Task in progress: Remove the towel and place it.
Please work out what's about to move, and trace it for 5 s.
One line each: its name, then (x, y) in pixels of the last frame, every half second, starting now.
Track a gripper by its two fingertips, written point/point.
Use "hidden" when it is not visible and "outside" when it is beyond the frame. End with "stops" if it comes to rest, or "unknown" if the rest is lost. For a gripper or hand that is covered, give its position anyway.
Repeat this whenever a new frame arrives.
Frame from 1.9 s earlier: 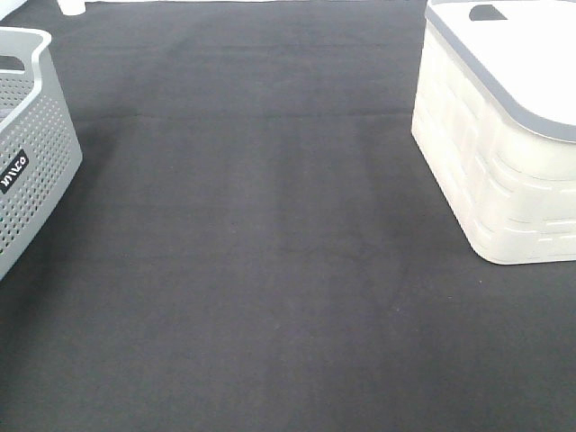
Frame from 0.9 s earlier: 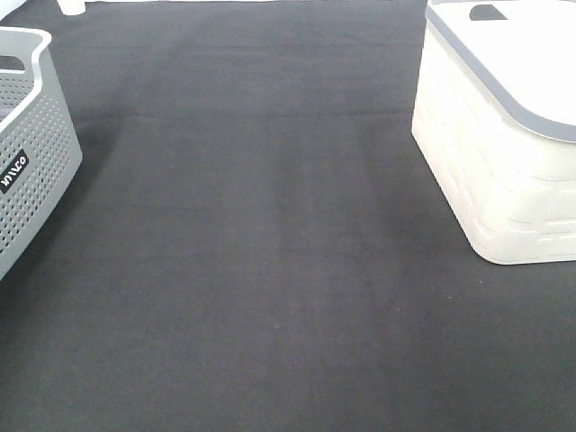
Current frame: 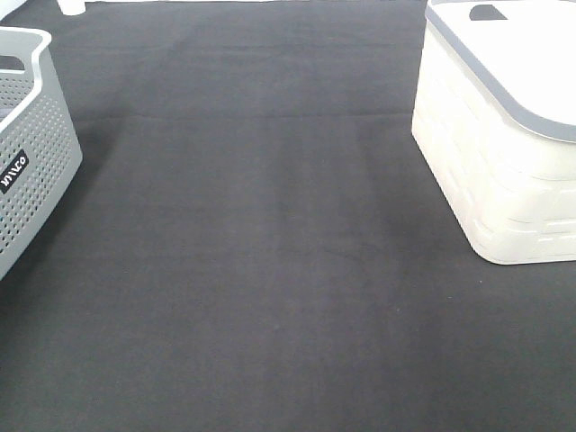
grey-purple towel: (4, 115) (4, 113) (4, 110) (4, 108) (4, 103) hidden (172, 42) (217, 54) (261, 67) (300, 78) (314, 88)
right gripper: outside outside outside outside outside outside outside outside outside (418, 33)/(430, 19) (345, 40)/(374, 24)

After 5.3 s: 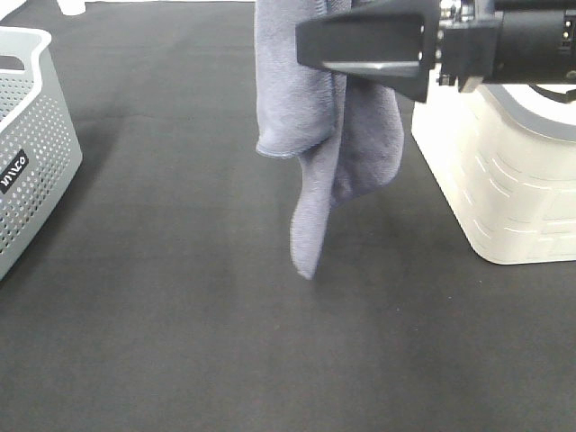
grey-purple towel: (324, 95) (324, 94) (318, 91) (323, 95) (327, 99) (331, 103) (329, 103) (340, 99) (348, 92) (341, 89) (345, 95)
right gripper: (297, 45)/(337, 27) (308, 63)/(357, 25) (335, 66)/(378, 29) (319, 63)/(355, 28) (313, 39)/(346, 17) (309, 35)/(342, 13) (305, 45)/(342, 19) (298, 65)/(326, 46) (293, 97)/(304, 91) (300, 127)/(305, 123) (318, 156)/(321, 150)

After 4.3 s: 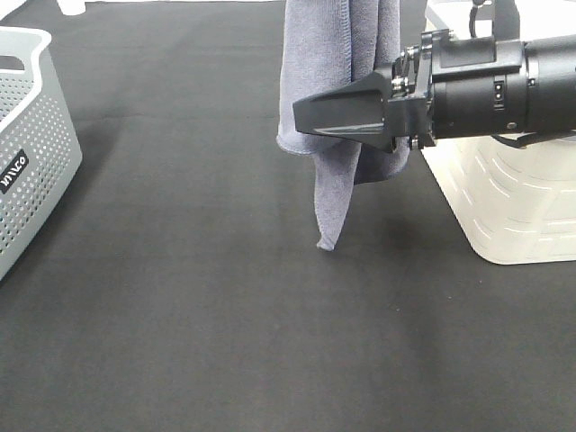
grey-purple towel: (339, 86) (344, 93) (336, 115) (333, 105) (319, 90) (297, 70) (274, 50) (271, 44) (274, 52) (270, 114) (269, 142)
left gripper: outside outside outside outside outside outside outside outside outside (213, 109)/(220, 107) (174, 168)/(181, 166)
right gripper: (294, 118)/(300, 113) (312, 147)/(316, 141) (343, 181)/(342, 174) (423, 101)/(419, 95) outside outside outside outside outside (373, 85)/(367, 82) (379, 134)/(373, 131)

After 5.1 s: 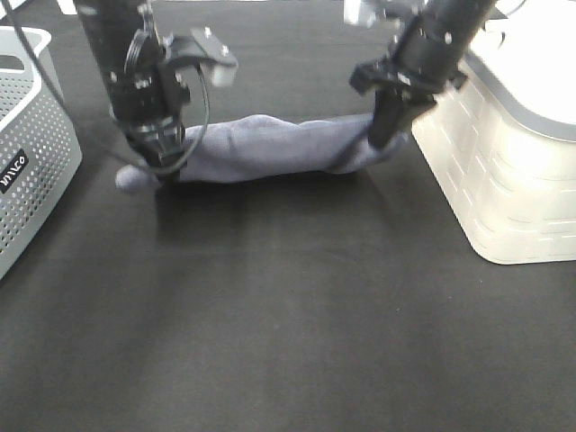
grey-purple towel: (268, 149) (273, 186) (286, 213) (279, 236) (277, 254) (278, 265) (281, 269) (284, 274) stops
left gripper: (165, 182)/(172, 180) (164, 235)/(171, 234) (172, 258)/(179, 257) (149, 308)/(157, 307) (138, 323)/(146, 321) (135, 330)/(143, 328) (136, 338)/(144, 336) (138, 346)/(145, 345) (134, 364)/(141, 362) (130, 394)/(137, 392) (134, 393)/(141, 391)
right gripper: (380, 148)/(373, 145) (402, 231)/(395, 228) (424, 287)/(417, 283) (427, 312)/(420, 309) (429, 329)/(436, 323) (435, 315)/(458, 309) (445, 266)/(484, 263) (454, 218)/(510, 218) (463, 190)/(529, 193) stops

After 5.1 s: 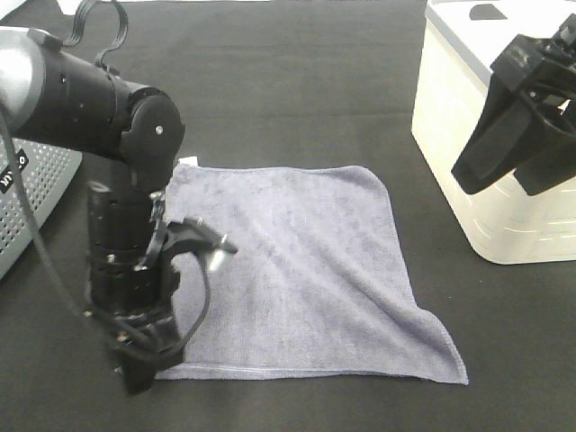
grey-purple towel: (284, 278) (284, 278) (284, 278) (283, 278) (276, 276) (272, 284) stops
left gripper: (134, 392)/(141, 391) (139, 365)/(146, 363) (142, 369)/(149, 367) (125, 377)/(133, 375) (102, 391)/(109, 389) (84, 414)/(91, 412) (95, 430)/(103, 430) (115, 372)/(126, 369) (58, 181)/(125, 195) outside outside
right gripper: (464, 187)/(531, 191) (464, 187)/(531, 191) (464, 187)/(531, 191) (464, 187)/(531, 191) (464, 187)/(531, 191) (464, 187)/(531, 191) (464, 187)/(531, 191) (463, 135)/(531, 143) (489, 52)/(563, 63) outside outside

